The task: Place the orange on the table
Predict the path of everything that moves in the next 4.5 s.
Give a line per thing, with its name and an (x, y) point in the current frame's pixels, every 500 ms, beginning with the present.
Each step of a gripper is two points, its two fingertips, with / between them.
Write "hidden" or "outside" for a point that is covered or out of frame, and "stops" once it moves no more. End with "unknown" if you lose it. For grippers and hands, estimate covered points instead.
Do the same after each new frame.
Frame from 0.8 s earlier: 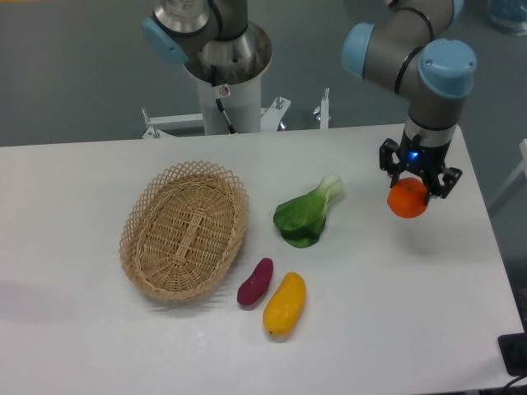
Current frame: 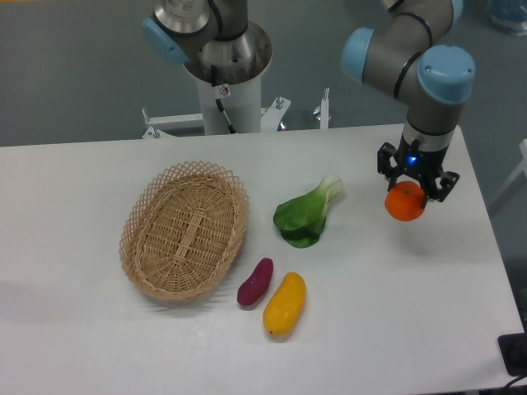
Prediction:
orange: (405, 201) (390, 224) (379, 247) (375, 268) (372, 281) (370, 286) stops
gripper: (415, 202)/(397, 193) (402, 224)/(383, 218) (386, 244)/(367, 240) (391, 272)/(365, 269) (396, 274)/(350, 268) (416, 261)/(367, 256) (427, 228)/(381, 211) (434, 210)/(390, 191) (448, 197)/(404, 176) (450, 199)/(407, 177)

